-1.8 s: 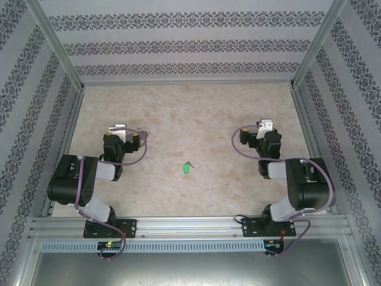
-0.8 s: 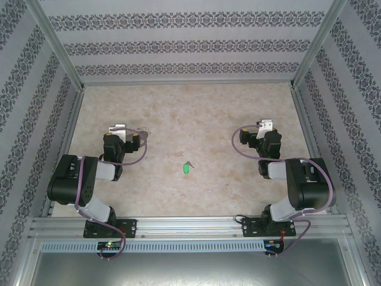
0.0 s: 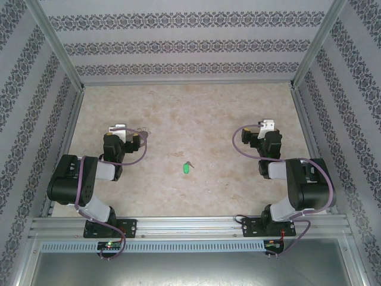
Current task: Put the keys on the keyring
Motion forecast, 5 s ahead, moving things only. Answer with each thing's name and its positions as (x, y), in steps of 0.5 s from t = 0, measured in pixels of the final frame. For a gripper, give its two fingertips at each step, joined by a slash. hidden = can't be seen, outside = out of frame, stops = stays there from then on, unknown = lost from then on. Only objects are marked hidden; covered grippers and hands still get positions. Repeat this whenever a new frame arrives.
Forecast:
robot's left gripper: (115, 133)/(135, 134) (111, 122)/(132, 122) (116, 128)/(136, 124) (126, 130)/(145, 126) (145, 128)/(159, 131) (150, 130)/(157, 134) (148, 131)/(153, 135) stops
robot's right gripper: (248, 128)/(268, 129) (251, 120)/(272, 122) (229, 122)/(249, 121) (204, 139)/(221, 135) (204, 145)/(221, 140) (207, 142)/(224, 137) (208, 141)/(225, 136) (209, 140)/(226, 136) (215, 136)/(232, 132) (218, 134)/(235, 131) (218, 134)/(236, 130)

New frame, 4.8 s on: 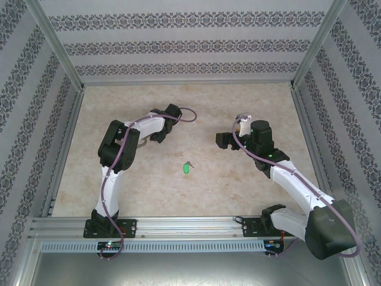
metal keyring plate with rings: (135, 141) (135, 141) (135, 141) (134, 141) (141, 143) (159, 146) (175, 150) (185, 155) (188, 161) (190, 166) (191, 165)
robot's left gripper: (148, 132)/(150, 135) (148, 132)/(150, 135) (148, 132)/(150, 134) (147, 132)/(148, 133) (150, 133)/(150, 133) (156, 133)/(156, 133) (167, 135)/(167, 135) (177, 141)/(177, 141) (183, 150)/(183, 150) (187, 156)/(187, 156) (188, 159)/(188, 159)
robot's right gripper: (218, 134)/(235, 130) (218, 134)/(236, 131) (218, 134)/(236, 131) (219, 134)/(237, 131) (219, 134)/(237, 131) (217, 138)/(232, 133) (210, 144)/(221, 136) (198, 157)/(202, 146) (195, 159)/(197, 149) (190, 164)/(191, 156) (189, 162)/(189, 159)

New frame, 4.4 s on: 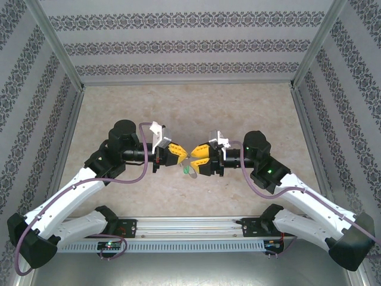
metal keyring plate with rings: (190, 166) (191, 165) (192, 164) (195, 161) (197, 161) (196, 162) (196, 163) (195, 164) (195, 164) (194, 169) (194, 173)
robot's left gripper: (187, 155)/(187, 155) (188, 158)/(188, 158) (188, 159)/(188, 159) (186, 147)/(190, 158) (186, 148)/(190, 156) (190, 152)/(191, 155) (191, 154)/(192, 155) (193, 156)/(193, 157) stops
robot's right gripper: (191, 164)/(191, 155) (189, 163)/(190, 158) (189, 160)/(189, 160) (194, 150)/(195, 150) (194, 153)/(194, 152) (194, 154)/(194, 154) (194, 155)/(194, 154) (195, 157)/(195, 157) (195, 159)/(195, 159) (194, 165)/(198, 155) (202, 159)/(205, 155)

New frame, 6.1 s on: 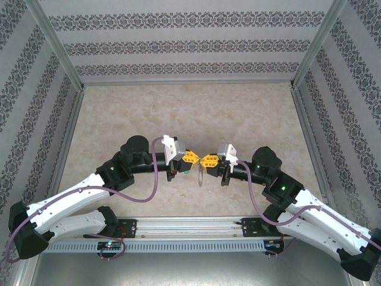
metal keyring plate with rings: (201, 173) (198, 172) (195, 178) (193, 176) (197, 178) (190, 180) (181, 177) (173, 174) (165, 172) (163, 171) (165, 170)
robot's left gripper: (199, 160)/(199, 160) (195, 154)/(196, 161) (190, 158)/(192, 167) (193, 161)/(194, 166) (193, 165)/(193, 165) (188, 166)/(188, 166) (178, 166)/(178, 166) (164, 156)/(164, 157) (161, 159)/(161, 159) stops
robot's right gripper: (200, 163)/(200, 162) (199, 162)/(199, 162) (196, 164)/(196, 164) (195, 166)/(195, 166) (196, 166)/(196, 165) (202, 162)/(210, 148) (207, 153)/(218, 145) (195, 163)/(204, 157) (184, 163)/(191, 159) (183, 165)/(189, 162) (182, 166)/(187, 163)

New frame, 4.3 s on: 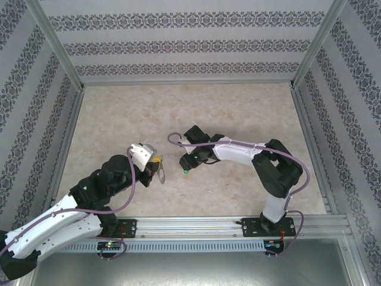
metal keyring plate with rings: (161, 171) (164, 170) (165, 170) (165, 170) (167, 169) (167, 169) (168, 169) (168, 170) (175, 176) (180, 180) (179, 181)
key with green tag: (188, 167) (187, 169) (187, 169) (189, 170) (191, 172) (193, 173) (193, 174) (192, 174) (191, 173) (189, 172) (186, 173)
robot's left gripper: (160, 159)/(160, 159) (160, 159)/(160, 159) (160, 159)/(160, 159) (160, 159)/(160, 159) (160, 159)/(160, 159) (160, 159)/(160, 159) (160, 159)/(160, 159) (160, 159)/(160, 159) (166, 164)/(166, 164) (175, 170)/(176, 170) (177, 171)/(177, 171)
robot's right gripper: (184, 165)/(190, 161) (182, 166)/(187, 163) (183, 165)/(186, 163) (186, 164)/(187, 163) (190, 167)/(191, 167) (190, 169)/(193, 167) (191, 169)/(193, 168) (192, 169)/(193, 169) (189, 163)/(189, 163) (187, 171)/(187, 171) (183, 172)/(183, 172)

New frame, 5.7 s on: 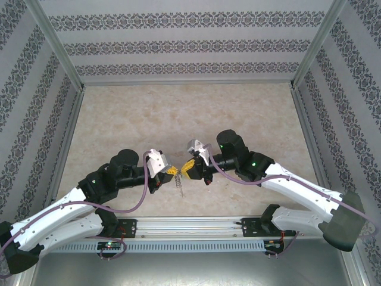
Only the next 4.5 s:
metal keyring plate with rings: (179, 184) (180, 184) (180, 182) (180, 180) (180, 177) (179, 180) (181, 180) (186, 187) stops
key with green tag: (182, 175) (183, 174) (183, 173) (183, 172) (182, 170) (181, 170) (182, 173) (188, 179) stops
robot's left gripper: (177, 171)/(177, 171) (177, 172)/(177, 172) (177, 171)/(177, 171) (177, 170)/(177, 170) (177, 170)/(177, 170) (176, 168)/(176, 168) (178, 170)/(178, 170) (183, 175)/(183, 175) (184, 172)/(184, 172) (185, 172)/(185, 172)
robot's right gripper: (182, 172)/(182, 172) (182, 171)/(182, 170) (183, 169)/(183, 168) (184, 166)/(184, 166) (182, 165)/(182, 165) (182, 166)/(184, 162) (191, 169)/(193, 160) (188, 176)/(189, 167) (187, 176)/(187, 172) (187, 176)/(187, 172)

